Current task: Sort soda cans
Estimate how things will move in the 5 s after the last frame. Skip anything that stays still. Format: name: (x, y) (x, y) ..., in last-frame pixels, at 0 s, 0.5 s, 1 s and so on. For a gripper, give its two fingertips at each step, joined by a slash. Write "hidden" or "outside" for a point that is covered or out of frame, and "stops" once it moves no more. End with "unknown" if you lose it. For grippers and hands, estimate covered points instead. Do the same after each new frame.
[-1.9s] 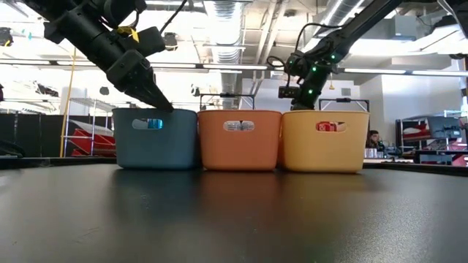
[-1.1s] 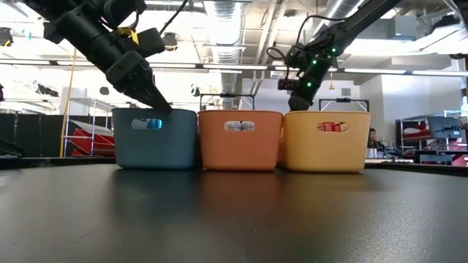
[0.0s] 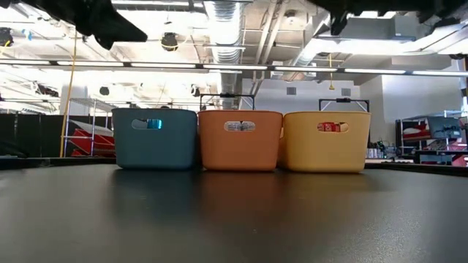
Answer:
left gripper: (146, 39)/(146, 36) (146, 12)/(146, 9) (128, 12)/(127, 9) (110, 13)/(109, 10) (92, 13)/(91, 10) (106, 41)/(106, 38) (106, 56)/(106, 54) (106, 64)/(105, 61) (110, 59)/(109, 56) (114, 59)/(113, 57) (116, 58)/(115, 56)
right gripper: outside outside outside outside outside (360, 5)/(361, 3) (370, 9)/(372, 6) (376, 21)/(377, 19) (370, 45)/(372, 43) (367, 56)/(368, 54) (366, 56)/(367, 53)

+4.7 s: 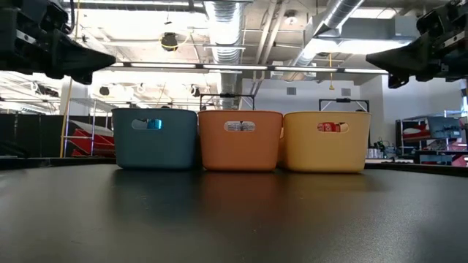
left gripper: (116, 61)/(115, 58) (116, 57)/(115, 54) (117, 52)/(116, 50) (117, 48)/(116, 45) (117, 52)/(116, 49) (117, 56)/(117, 53) stops
right gripper: (366, 58)/(366, 56) (367, 54)/(368, 51) (368, 49)/(369, 47) (369, 44)/(370, 42) stops

